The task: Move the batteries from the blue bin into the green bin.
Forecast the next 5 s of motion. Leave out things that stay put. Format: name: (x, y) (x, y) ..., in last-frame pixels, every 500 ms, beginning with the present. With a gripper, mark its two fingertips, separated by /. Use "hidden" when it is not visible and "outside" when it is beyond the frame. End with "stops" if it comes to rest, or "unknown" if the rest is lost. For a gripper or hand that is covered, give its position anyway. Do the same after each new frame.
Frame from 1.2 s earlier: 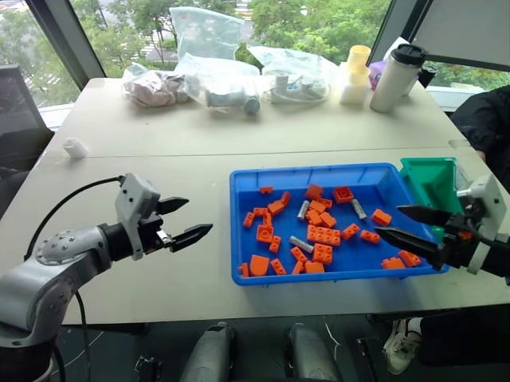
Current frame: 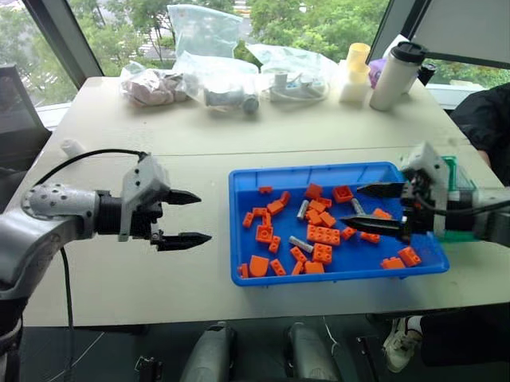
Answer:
silver battery: (301, 244) (301, 244) (301, 244) (301, 244) (335, 193) (376, 129) (446, 161) (430, 191) hidden hidden hidden
left gripper: (202, 200)/(212, 237) (216, 210)/(223, 250) (220, 211)/(227, 252) (222, 209)/(229, 250) (234, 190)/(243, 230) (248, 168)/(260, 207) (283, 164)/(291, 203) (266, 169)/(275, 208) (245, 186)/(252, 227) (230, 202)/(235, 245) (231, 205)/(235, 248)
right gripper: (355, 189)/(339, 220) (313, 213)/(313, 249) (309, 222)/(306, 253) (300, 231)/(298, 246) (331, 185)/(328, 193) (373, 124)/(369, 128) (441, 158)/(441, 166) (445, 155)/(421, 161) (371, 173)/(354, 191) (300, 194)/(294, 223) (300, 194)/(292, 216)

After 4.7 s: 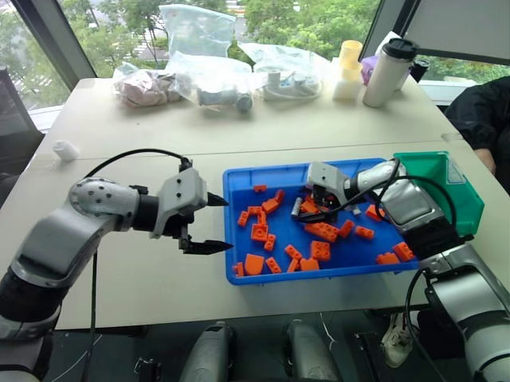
silver battery: hidden hidden hidden (426, 197) (421, 189) hidden (420, 184) stops
silver battery: (296, 207) (295, 204) (357, 180) (431, 166) (433, 193) (436, 216) hidden hidden (439, 220) stops
silver battery: (353, 205) (353, 205) (354, 205) (353, 205) (351, 205) (354, 205) (353, 205) (366, 193) (435, 145) (457, 160) (449, 165)
left gripper: (229, 203)/(234, 246) (232, 206)/(236, 249) (262, 188)/(269, 229) (301, 165)/(311, 204) (292, 167)/(300, 206) (268, 182)/(274, 222) (259, 190)/(263, 233) (262, 182)/(267, 224) (286, 143)/(299, 184) (313, 151)/(325, 193) (300, 176)/(305, 216)
right gripper: (301, 193)/(293, 219) (299, 195)/(291, 214) (358, 173)/(351, 185) (427, 159)/(423, 165) (435, 147)/(413, 156) (406, 153)/(372, 170) (362, 183)/(340, 206) (364, 187)/(357, 192) (432, 143)/(427, 147) (454, 158)/(449, 163) (447, 163)/(438, 168)

